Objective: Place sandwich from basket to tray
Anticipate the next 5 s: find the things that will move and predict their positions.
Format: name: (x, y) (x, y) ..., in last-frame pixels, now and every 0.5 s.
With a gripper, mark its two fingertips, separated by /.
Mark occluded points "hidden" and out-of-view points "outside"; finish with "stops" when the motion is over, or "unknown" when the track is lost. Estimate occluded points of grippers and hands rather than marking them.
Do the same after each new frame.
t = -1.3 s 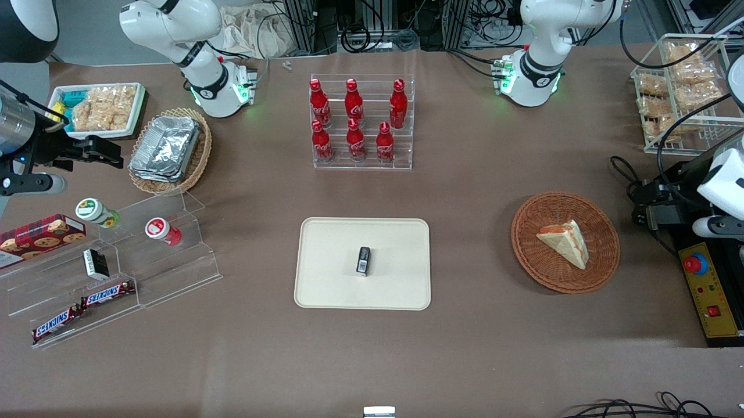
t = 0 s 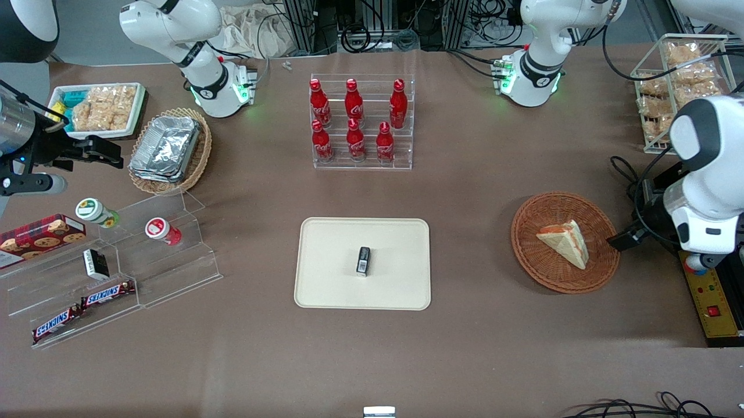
triangular sandwich: (565, 243) (565, 243) (565, 243) (565, 243) (568, 247) (577, 253) (593, 250) (512, 249) hidden hidden (412, 271)
gripper: (617, 248)/(642, 225) (585, 257)/(602, 230) (571, 255)/(587, 229) (564, 252)/(579, 227) (565, 250)/(572, 237) (579, 255)/(582, 248) (599, 251)/(604, 245) (511, 245)/(519, 242) (433, 264)/(440, 264) (415, 268)/(420, 268) (403, 267)/(419, 267)

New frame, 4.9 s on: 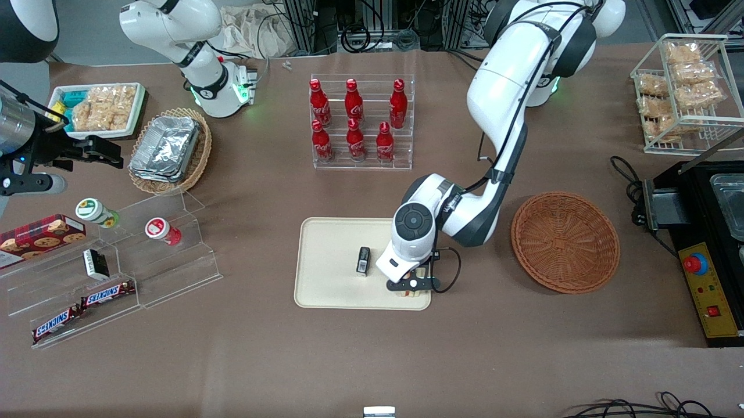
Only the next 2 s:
gripper: (406, 267)/(417, 266) (399, 279)/(433, 275) (458, 273)/(497, 263) (519, 231)/(560, 222) (581, 207)/(625, 204)

